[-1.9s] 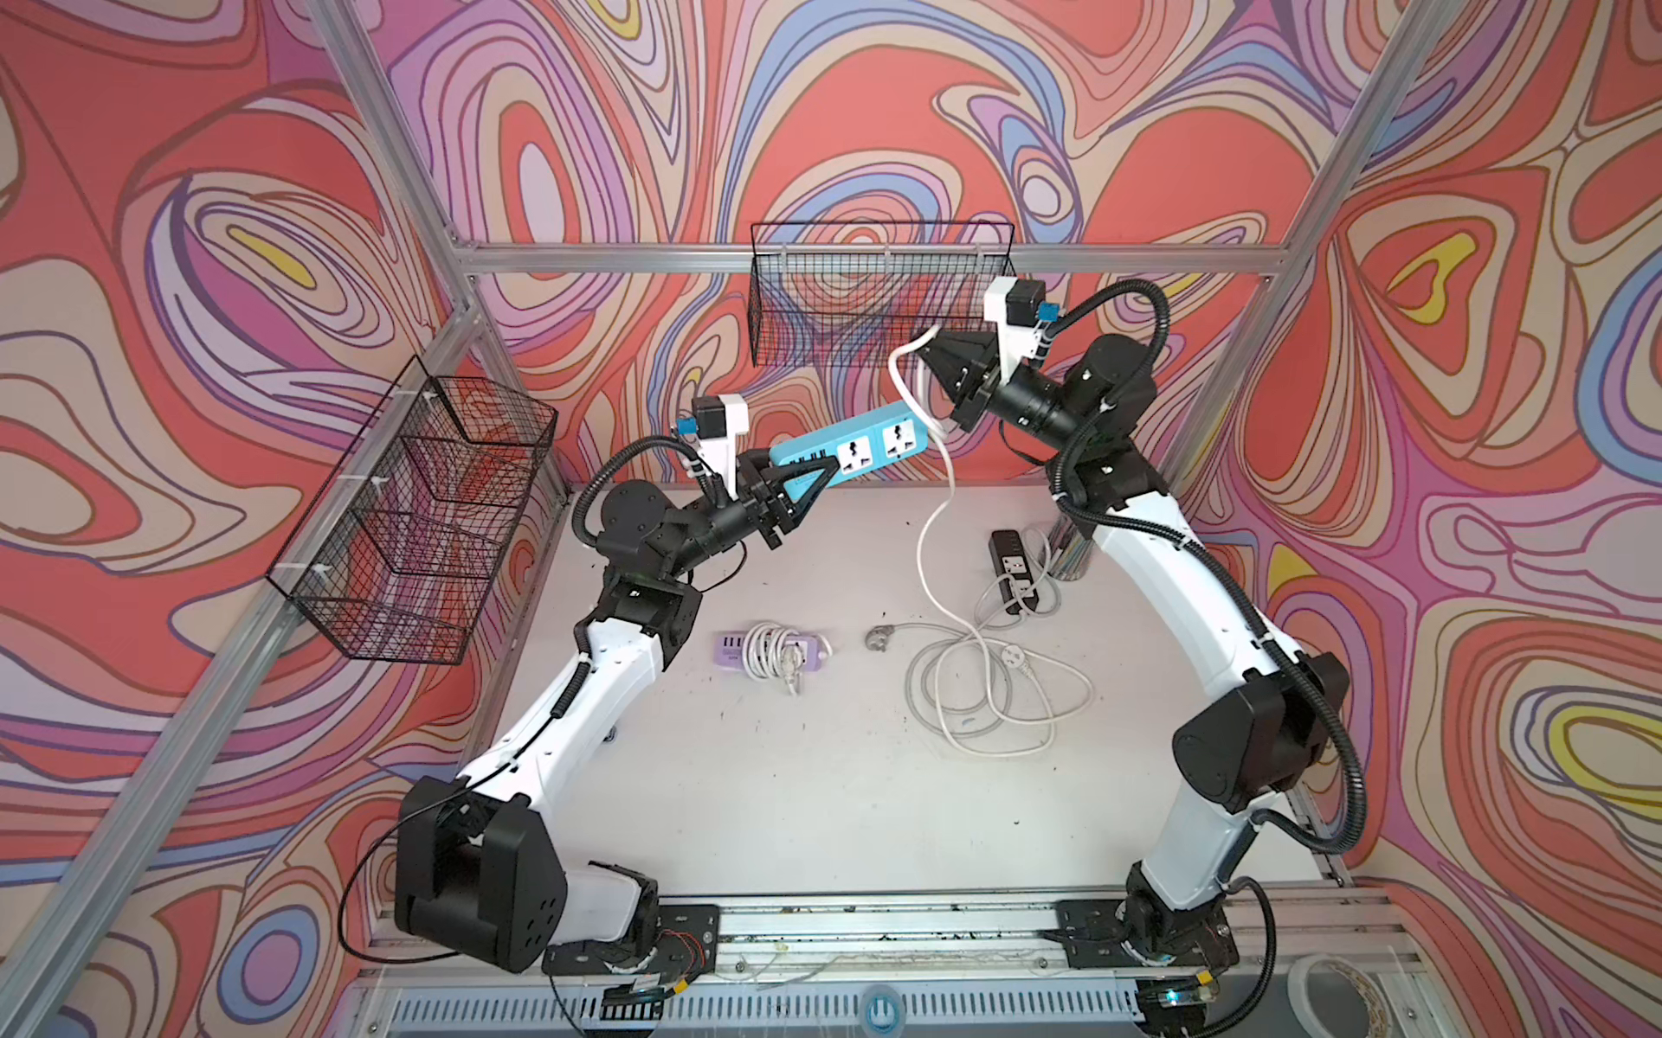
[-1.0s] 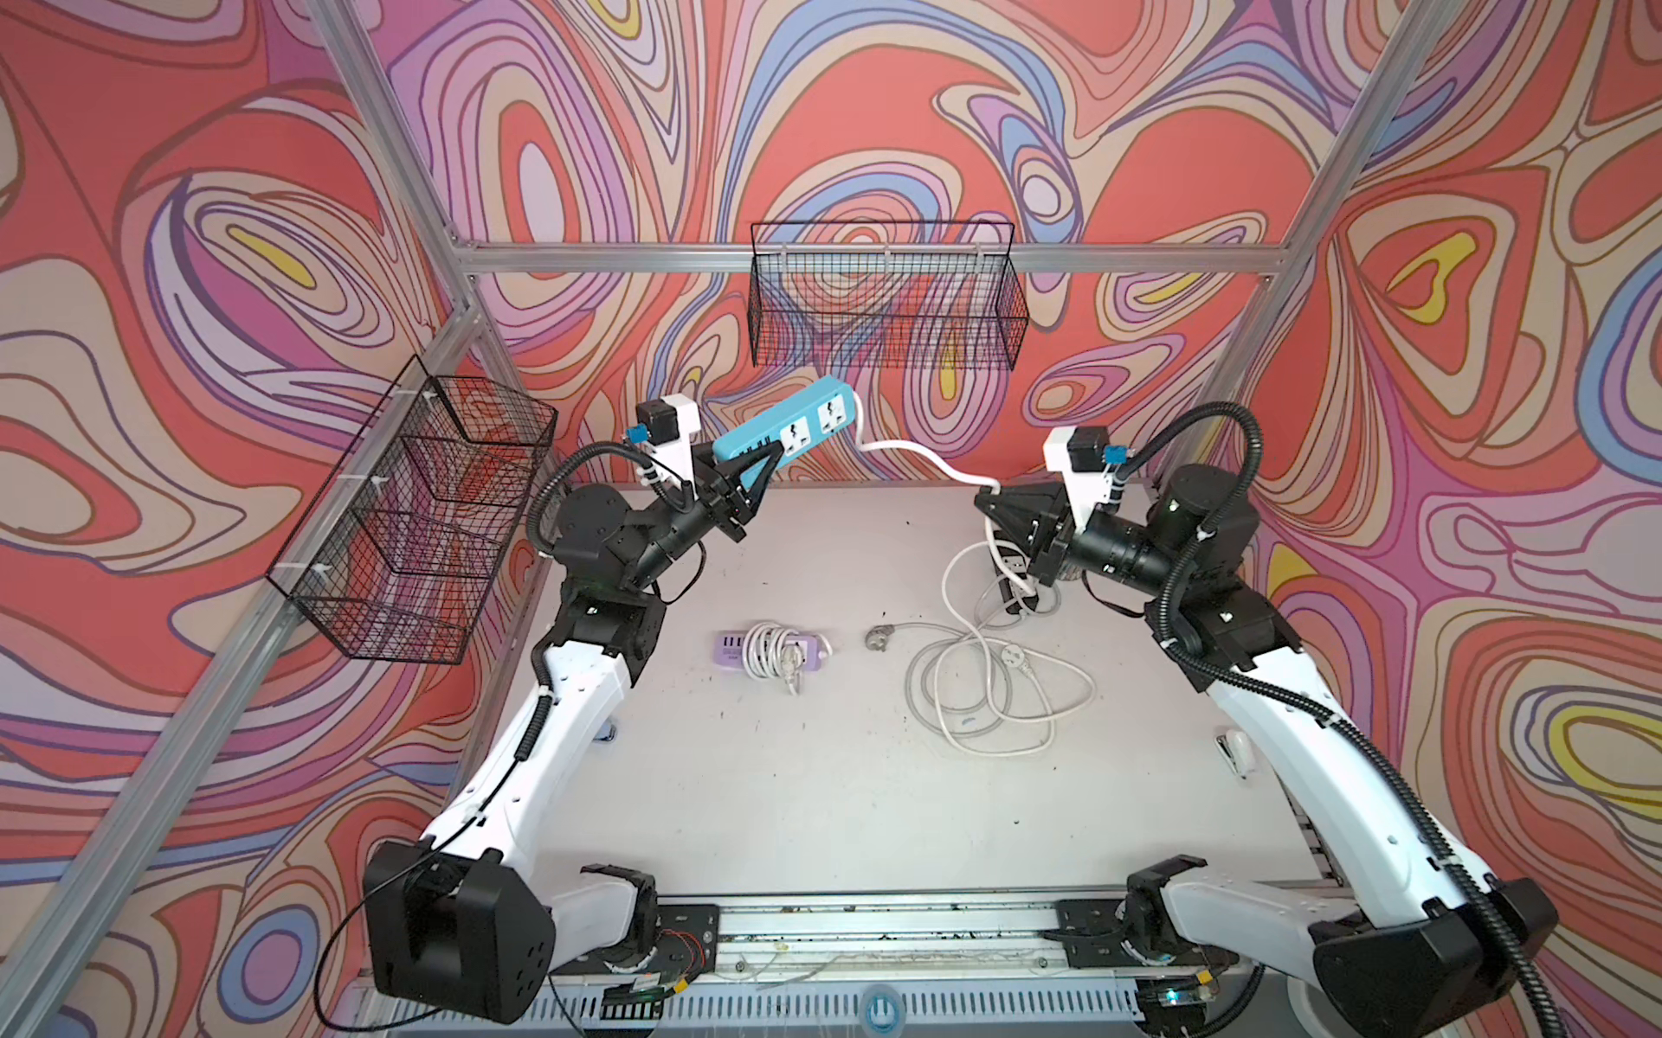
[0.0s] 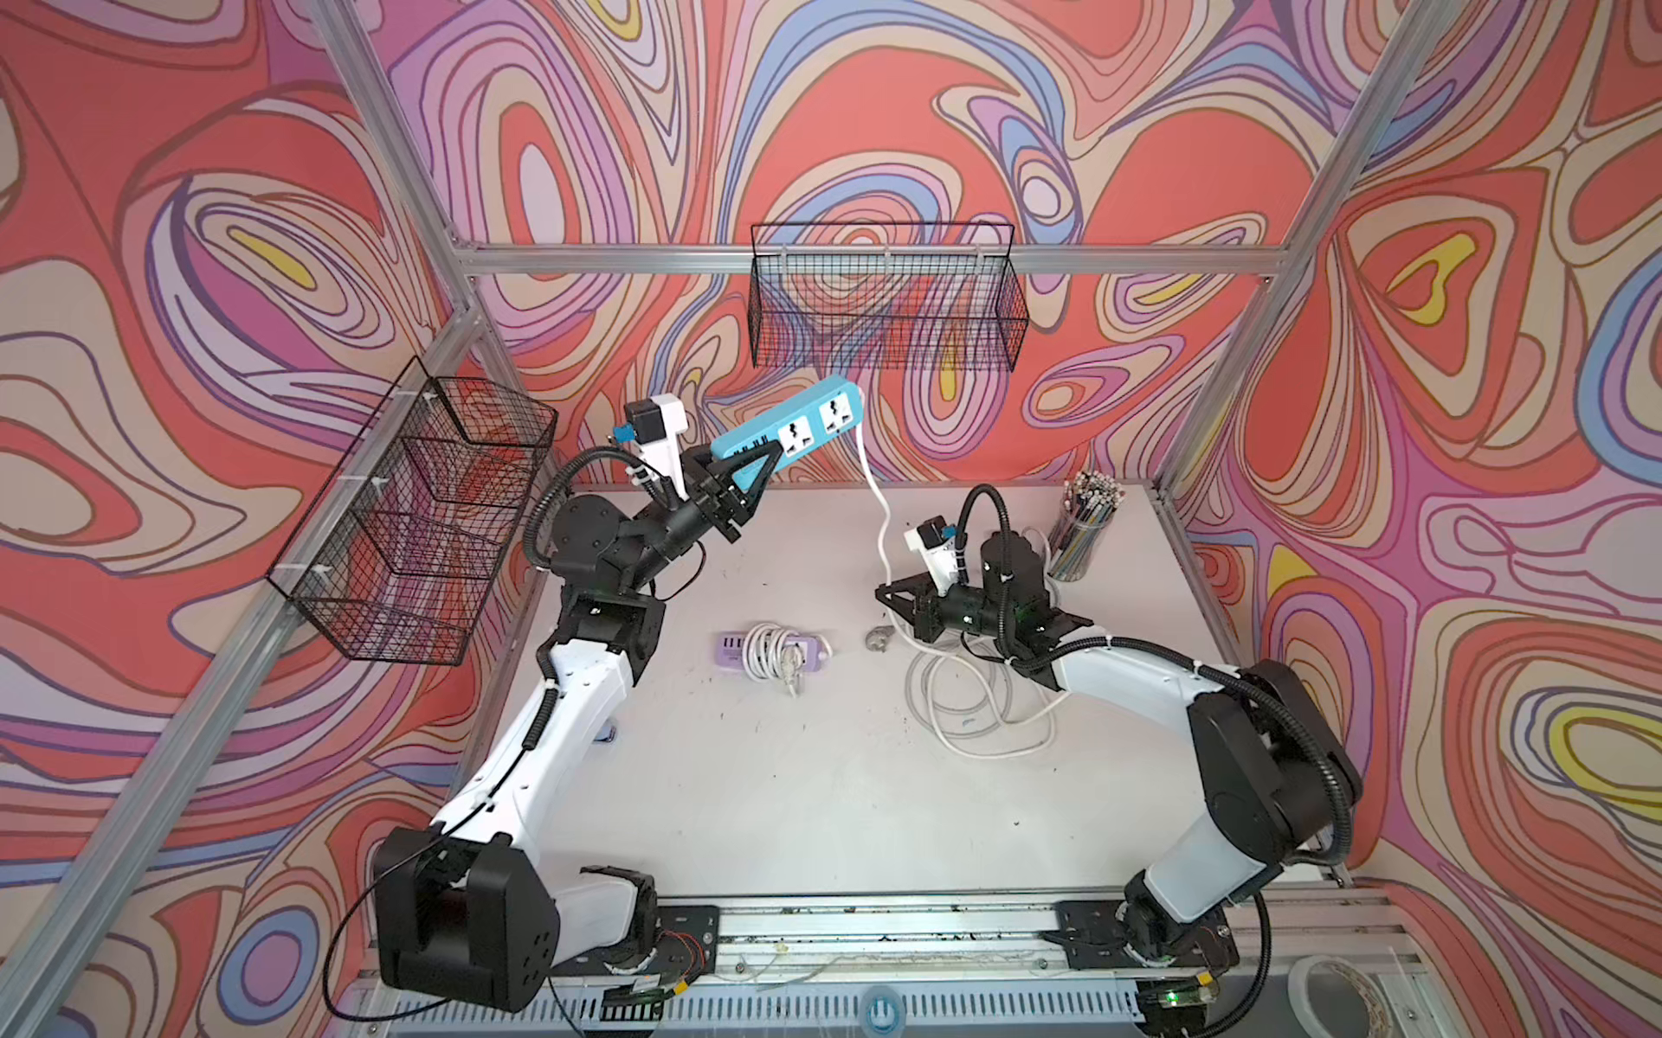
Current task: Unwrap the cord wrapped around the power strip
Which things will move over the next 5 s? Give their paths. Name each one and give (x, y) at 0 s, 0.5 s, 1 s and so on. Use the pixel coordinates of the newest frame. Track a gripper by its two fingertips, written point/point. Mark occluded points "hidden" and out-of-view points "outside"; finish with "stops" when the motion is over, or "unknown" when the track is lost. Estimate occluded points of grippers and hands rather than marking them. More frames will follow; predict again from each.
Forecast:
blue power strip with white cord: (789, 428) (834, 444) (840, 462) (847, 480) (848, 496) (841, 496) (839, 498) (888, 483) (909, 509) (935, 519) (961, 530)
robot's left gripper: (764, 435)/(777, 444) (805, 445)/(815, 458) (809, 456)/(821, 470) (823, 476)/(833, 490) (825, 491)/(834, 504) (823, 491)/(832, 506) (815, 478)/(834, 503) (726, 432)/(790, 469) (709, 425)/(778, 457) stops
robot's right gripper: (877, 592)/(878, 591) (934, 543)/(935, 543) (940, 554)/(982, 533) (931, 533)/(985, 472) (852, 549)/(888, 474) (847, 519)/(867, 471) (850, 515)/(863, 480) (890, 507)/(910, 477) (905, 539)/(925, 521) (932, 530)/(954, 520) (962, 551)/(985, 545)

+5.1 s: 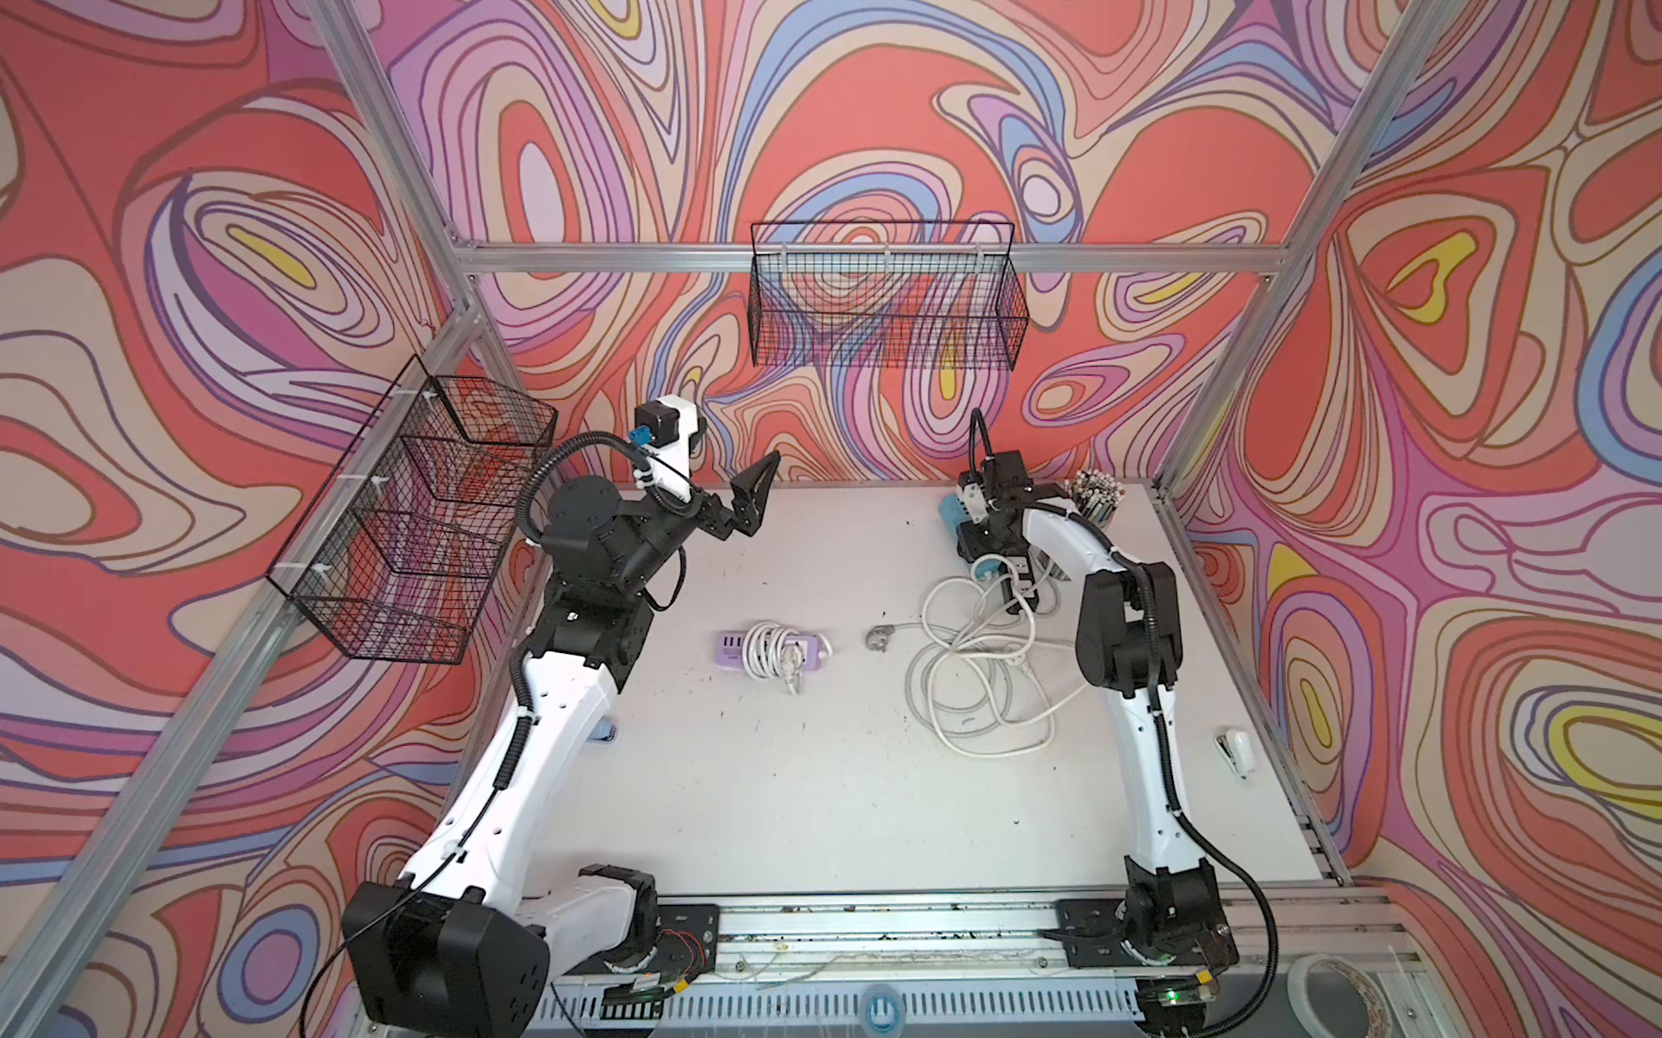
robot's left gripper: (707, 423)/(776, 455) (708, 423)/(777, 455) (704, 422)/(773, 454) (696, 421)/(767, 450) (673, 418)/(749, 442) stops
robot's right gripper: (963, 552)/(985, 546) (956, 549)/(994, 538) (949, 517)/(997, 505) (864, 539)/(905, 521) (818, 582)/(853, 568) (798, 627)/(829, 626) (783, 645)/(815, 643) (772, 657)/(803, 655) (774, 656)/(796, 655) (765, 652)/(787, 652) (757, 661)/(786, 654)

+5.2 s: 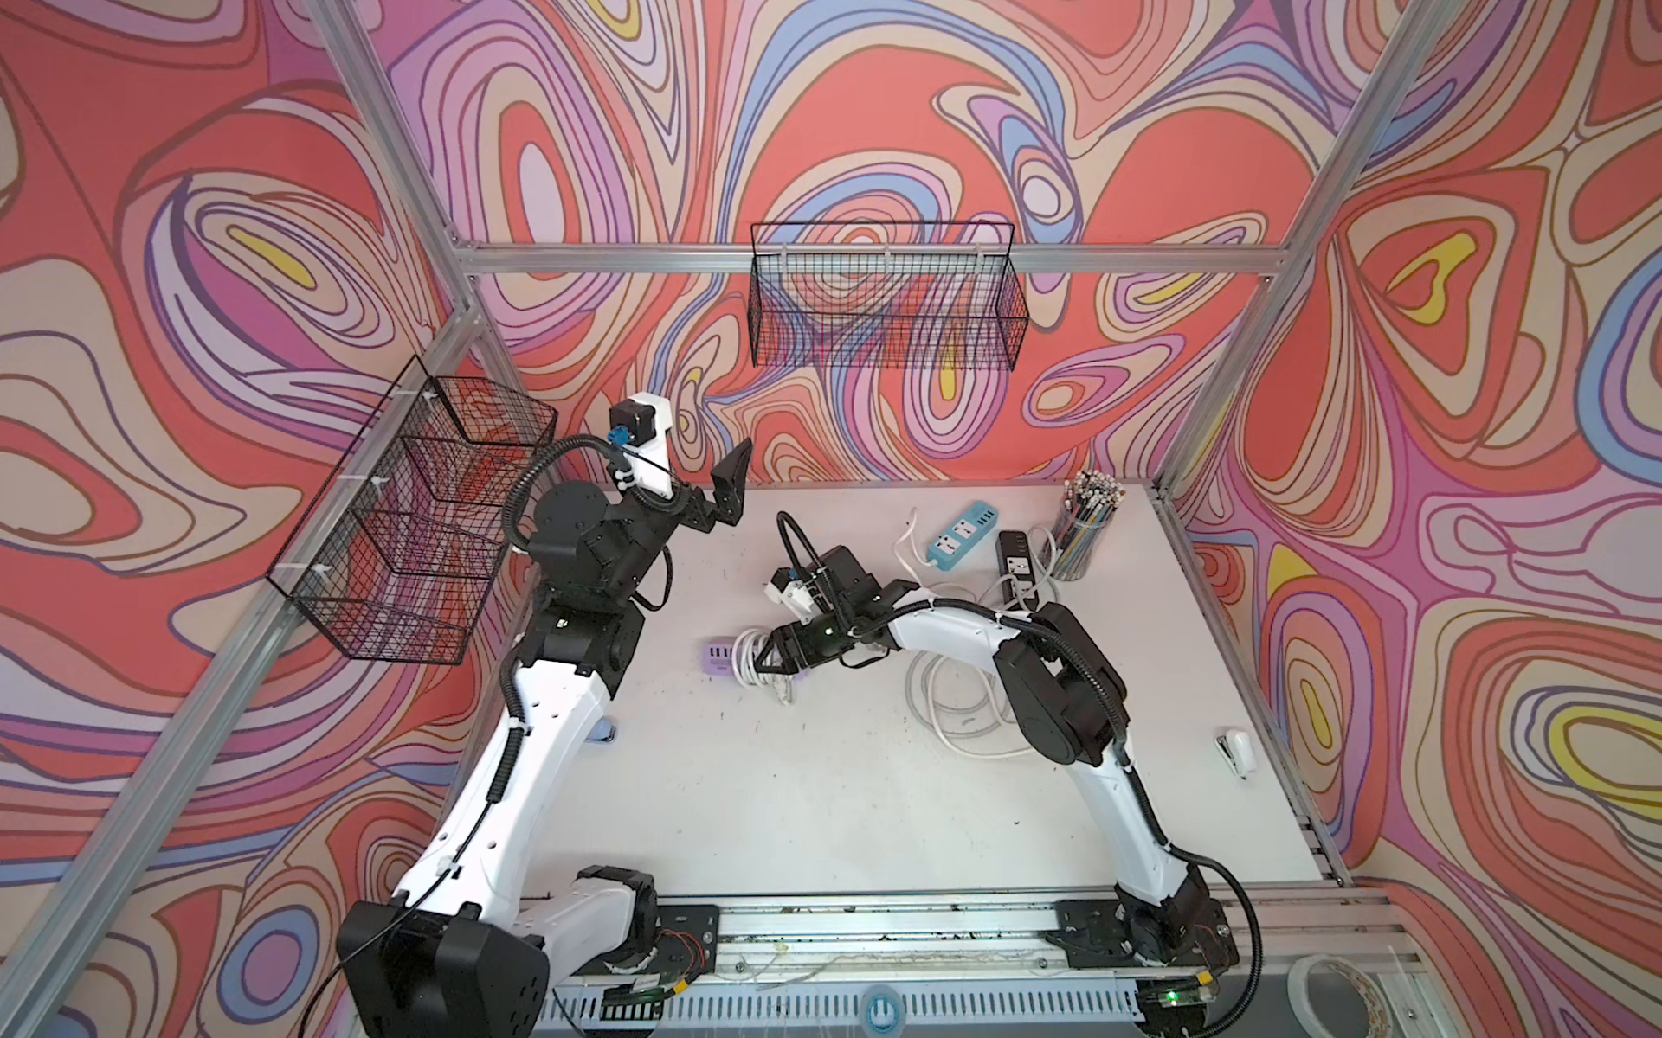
purple power strip with white cord: (758, 657) (782, 644) (805, 631) (857, 568) (880, 545) (883, 535) (877, 528) (870, 524) stops
robot's left gripper: (671, 417)/(748, 442) (671, 418)/(747, 442) (672, 420)/(748, 445) (738, 442)/(793, 478) (797, 477)/(825, 509) (827, 490)/(844, 521) (834, 497)/(846, 520) (842, 503)/(848, 520) stops
robot's right gripper: (758, 667)/(785, 659) (762, 668)/(780, 663) (804, 634)/(821, 635) (863, 576)/(873, 582) (892, 557)/(897, 561) (892, 544)/(896, 548) (887, 539)/(890, 544) stops

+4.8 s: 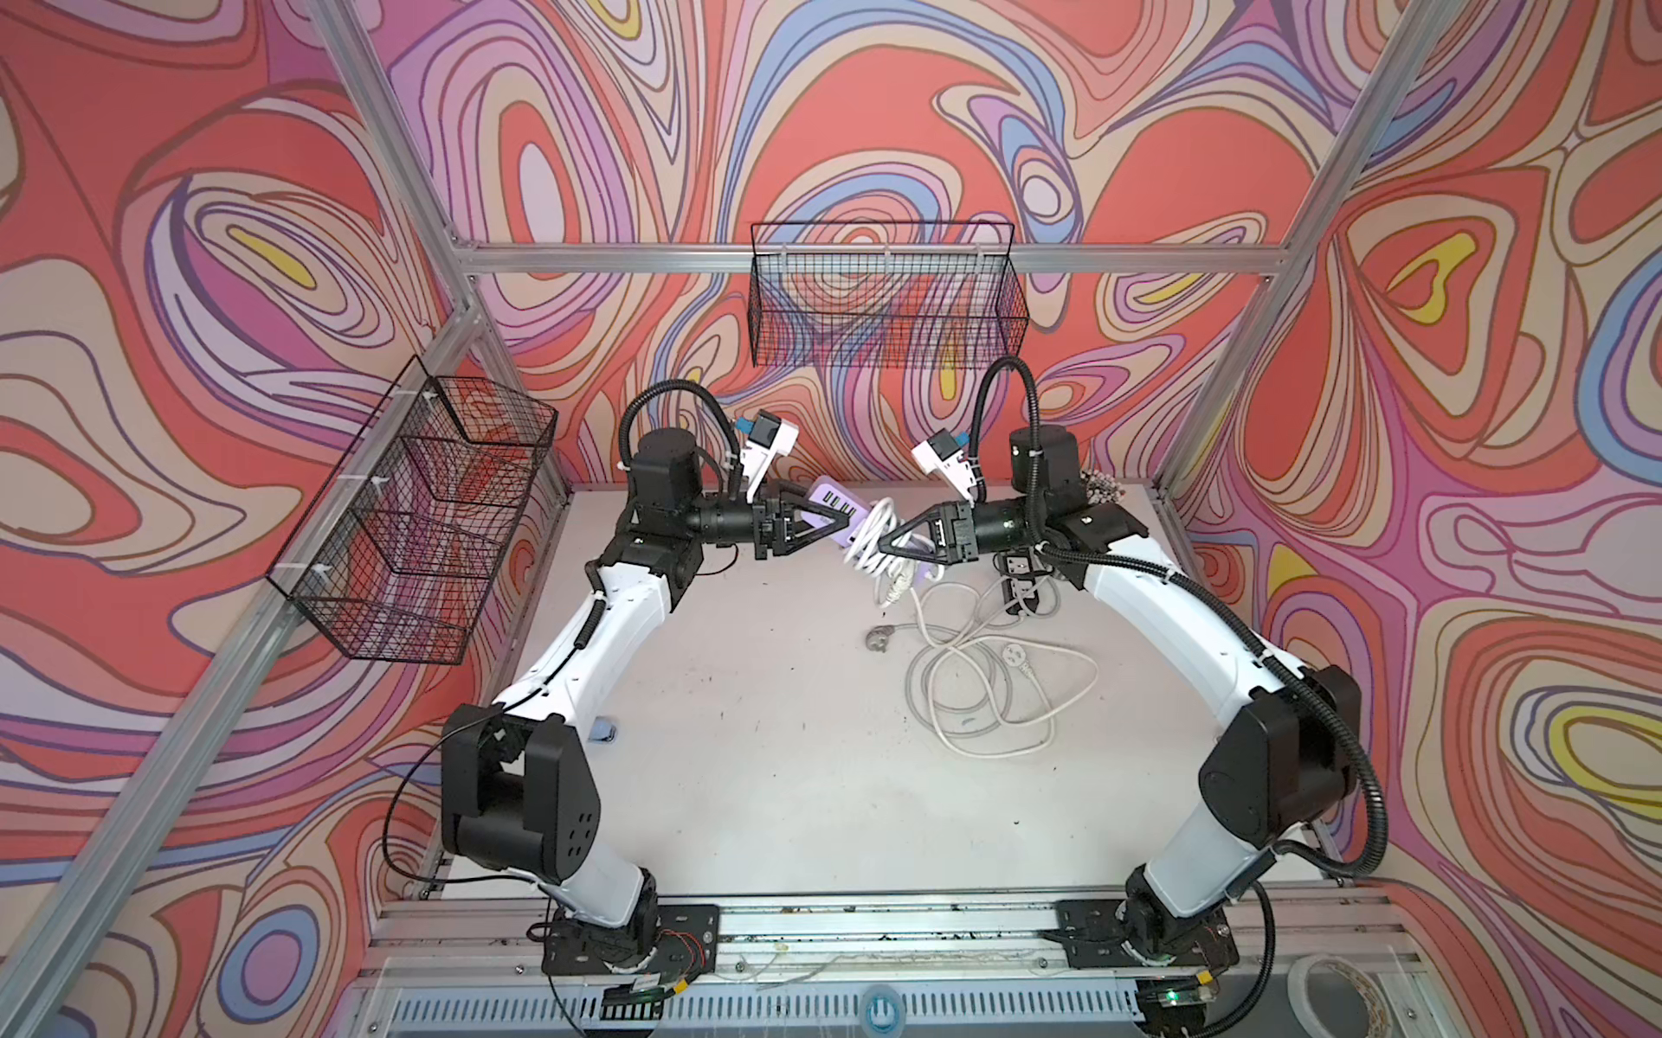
purple power strip with white cord: (873, 529) (850, 509) (804, 477) (792, 446) (793, 446) (795, 446) (802, 446) stops
robot's left gripper: (844, 511)/(846, 520) (826, 493)/(835, 506) (772, 472)/(789, 482) (757, 448)/(774, 459) (760, 447)/(776, 459) (762, 448)/(778, 460) (766, 450)/(782, 462) (776, 456)/(792, 469) (775, 448)/(792, 461) (751, 439)/(771, 451) (772, 452)/(791, 464)
robot's right gripper: (880, 545)/(882, 544) (889, 518)/(911, 509) (905, 479)/(945, 454) (854, 502)/(881, 485) (843, 482)/(861, 469) (842, 485)/(845, 482) (853, 484)/(857, 481) (866, 485)/(871, 482) (867, 464)/(871, 461) (830, 462)/(836, 459) (856, 474)/(861, 471)

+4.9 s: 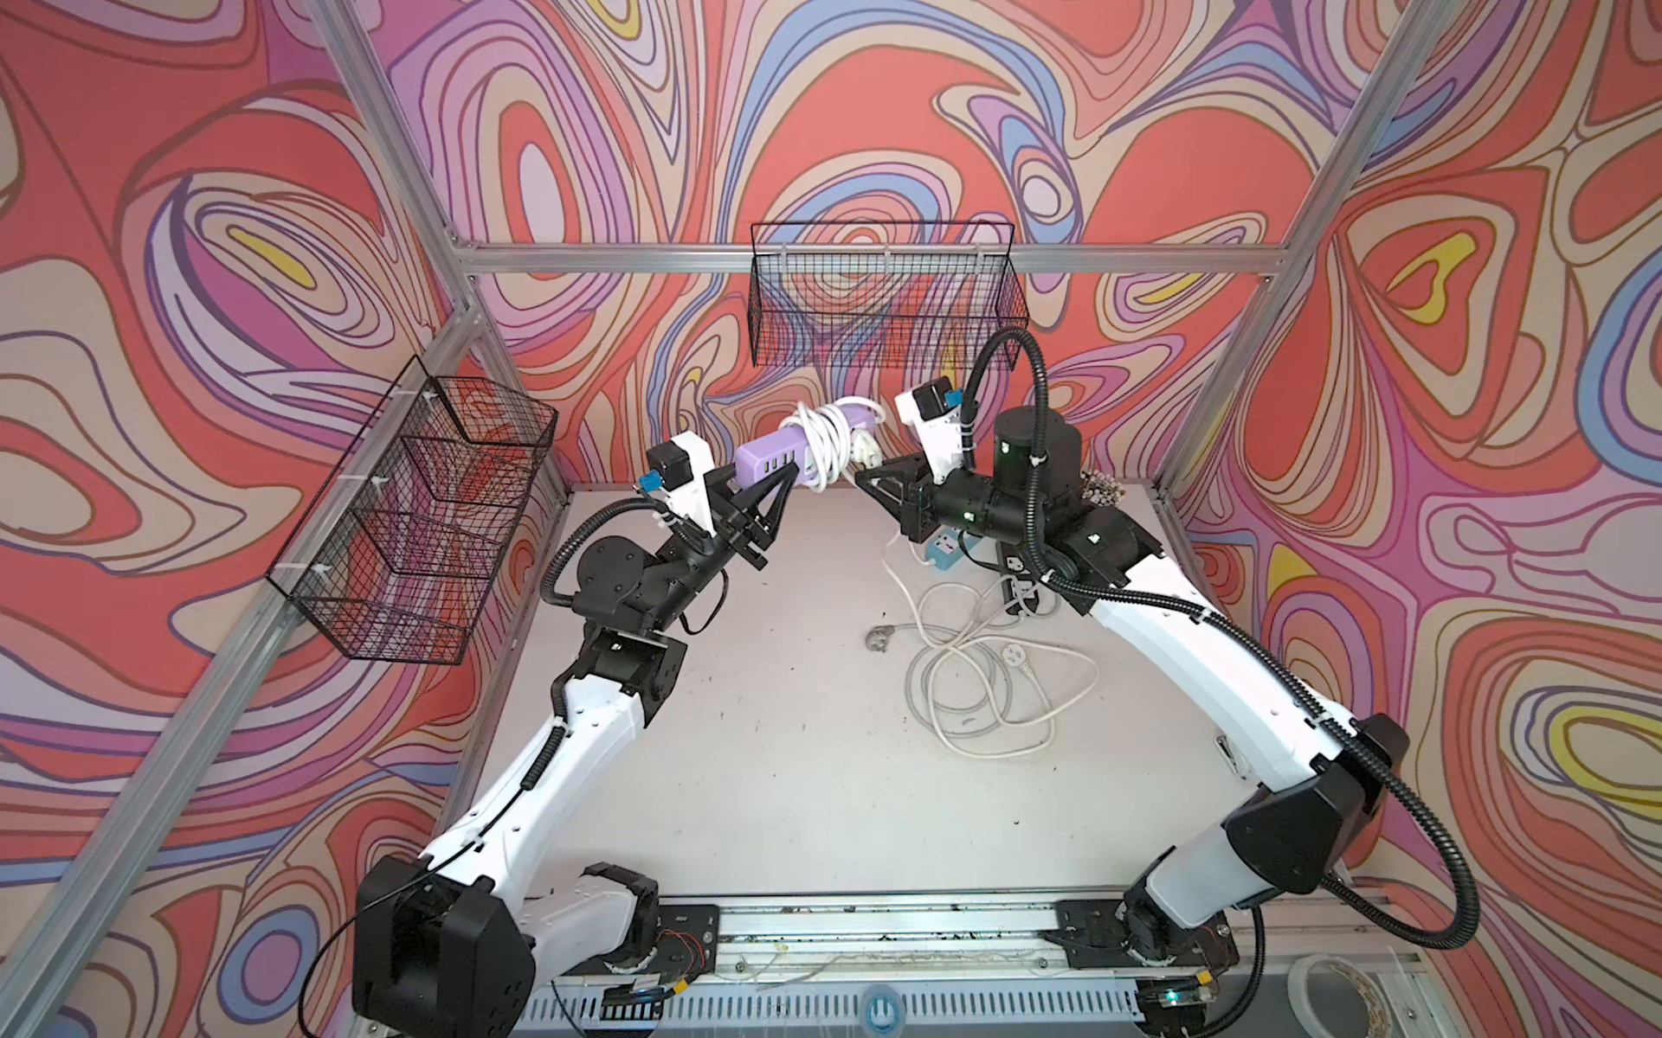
robot's right gripper: (862, 473)/(866, 470) (827, 464)/(832, 461) (859, 472)/(863, 469) (846, 464)/(851, 460) (847, 471)/(852, 467) (853, 464)/(858, 461) (846, 468)/(851, 465) (851, 461)/(857, 458) (845, 469)/(850, 466) stops

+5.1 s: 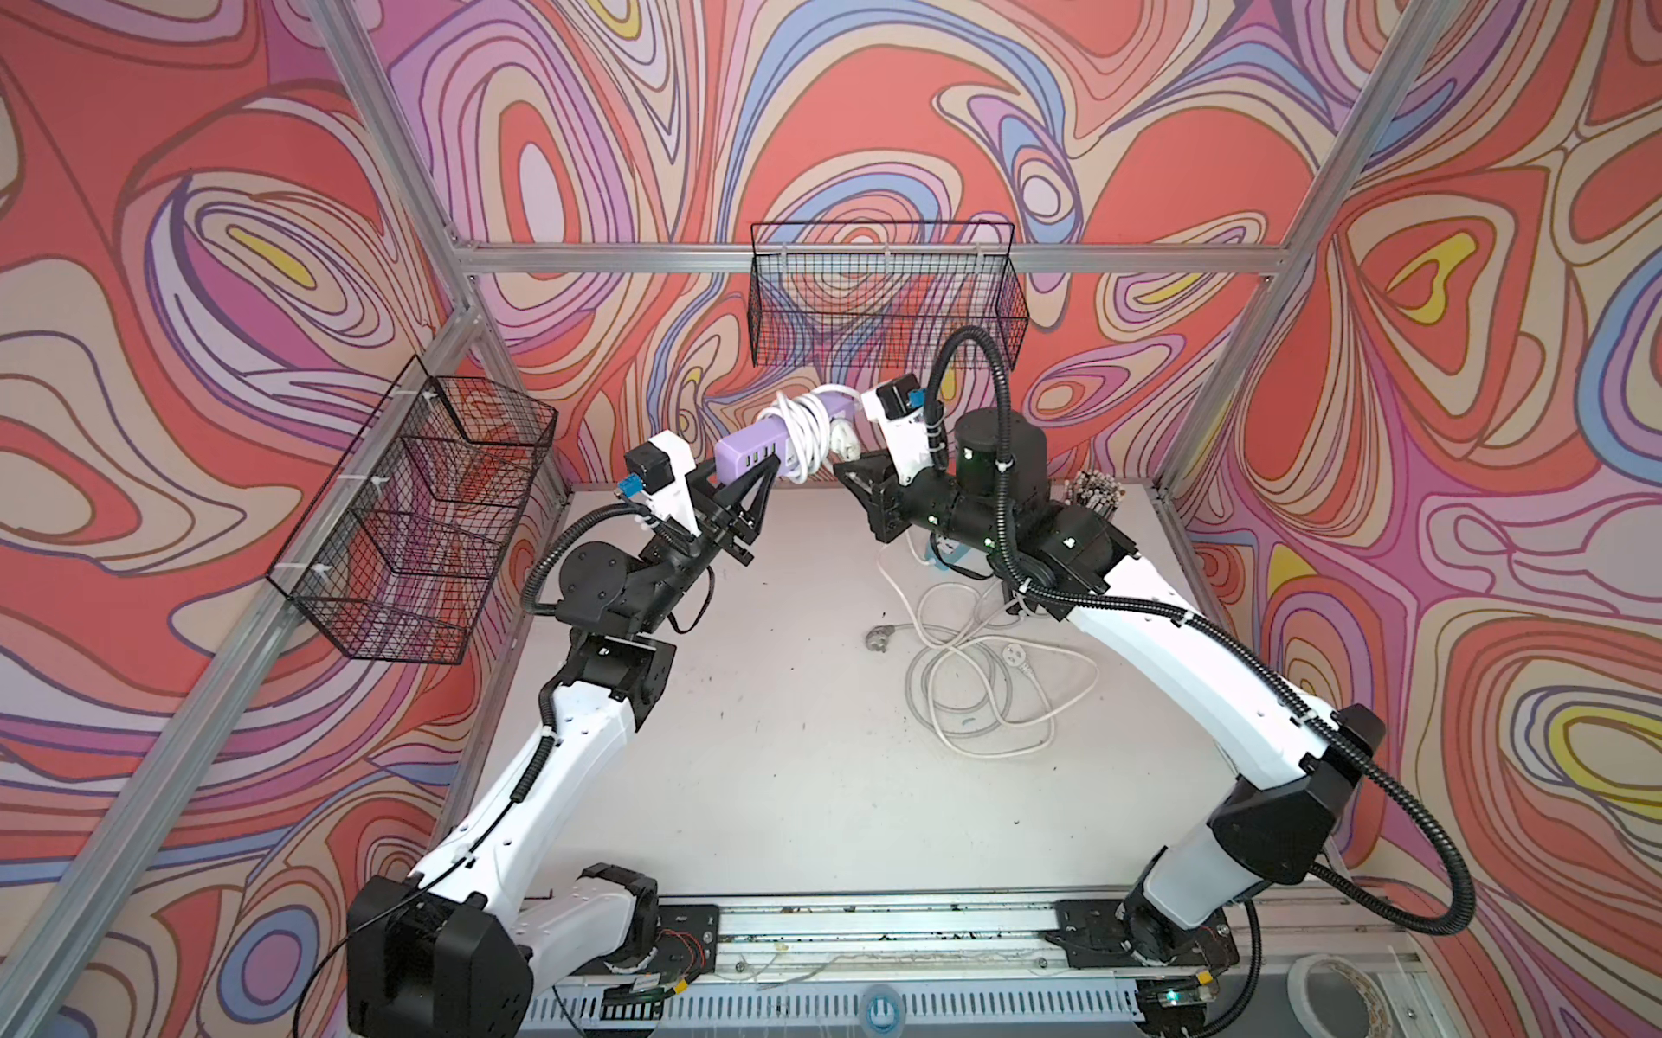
robot's right gripper: (834, 470)/(839, 466) (855, 469)/(860, 466) (843, 476)/(848, 472) (856, 468)/(861, 465) (846, 478)/(851, 474) (852, 471)/(857, 468) (862, 479)/(866, 476) (838, 485)/(843, 482) (883, 479)/(888, 476) (839, 541)/(871, 506) (890, 512)/(933, 468)

